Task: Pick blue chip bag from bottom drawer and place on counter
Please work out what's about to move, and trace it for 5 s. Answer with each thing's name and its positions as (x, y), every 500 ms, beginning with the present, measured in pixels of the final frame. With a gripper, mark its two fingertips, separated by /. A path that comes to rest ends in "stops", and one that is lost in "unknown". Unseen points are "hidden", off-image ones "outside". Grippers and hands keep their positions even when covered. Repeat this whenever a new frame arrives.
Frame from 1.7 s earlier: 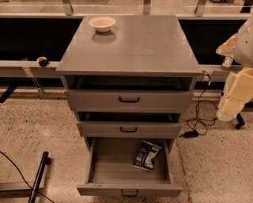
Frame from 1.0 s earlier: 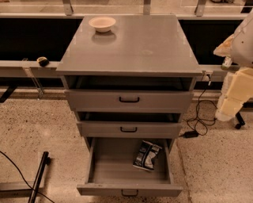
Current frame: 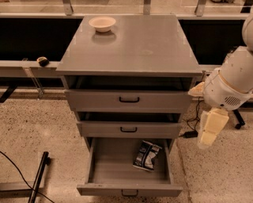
robot gripper with cream fingers: (189, 93)/(203, 146) (179, 96)/(192, 151) (169, 107)/(180, 162) (158, 120)/(166, 174) (155, 123)/(160, 175) (147, 123)/(149, 166) (142, 130)/(142, 169) (140, 137)/(139, 174) (138, 139)/(138, 176) (137, 143)/(136, 179) (140, 146)/(137, 180)

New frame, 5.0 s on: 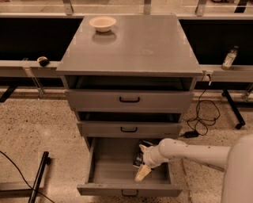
robot gripper with cream fingers: (140, 146)/(137, 180) (147, 148)/(143, 180) (149, 148)/(144, 180) (151, 148)/(145, 179) (152, 148)/(145, 178) (153, 148)/(145, 177) (153, 148)/(144, 176) (154, 149)/(144, 176) (154, 150)/(144, 176) (153, 152)/(144, 174) (152, 155)/(144, 172)

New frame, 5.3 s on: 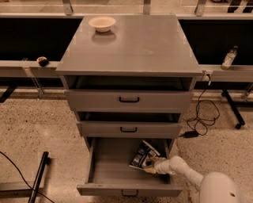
blue chip bag: (144, 156) (144, 156) (143, 154) (145, 152) (147, 150) (148, 149) (152, 146) (156, 143) (160, 140) (165, 134) (170, 122)
robot gripper with cream fingers: (150, 158)/(145, 170) (148, 160)/(145, 167) (147, 158)/(145, 165) (150, 155)/(147, 162) (152, 152)/(150, 159) (153, 149)/(151, 156) (157, 141)/(155, 146) (161, 137)/(159, 142) (166, 136)/(164, 142) (171, 130)/(170, 136) (178, 114)/(177, 121)

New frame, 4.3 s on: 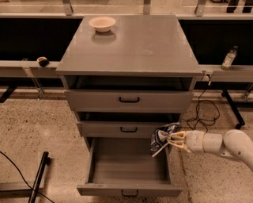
blue chip bag: (163, 138) (168, 126) (173, 113) (176, 105) (176, 100) (178, 87) (178, 73) (177, 58) (174, 50) (171, 46) (167, 42)
robot gripper with cream fingers: (169, 136)/(168, 142) (176, 120)/(174, 126) (182, 104)/(181, 110) (186, 93)/(185, 100) (185, 88)/(185, 94) (187, 69)/(187, 77) (187, 53)/(187, 61) (186, 38)/(186, 45) (183, 31)/(181, 38) (180, 28)/(178, 35) (178, 25)/(176, 32)

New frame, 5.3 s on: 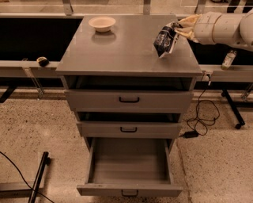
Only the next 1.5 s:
blue chip bag: (166, 39) (166, 40) (165, 42) (165, 44)
robot gripper with cream fingers: (178, 23)/(175, 30) (177, 24)/(175, 31) (182, 16)/(174, 39) (191, 4)/(173, 50)

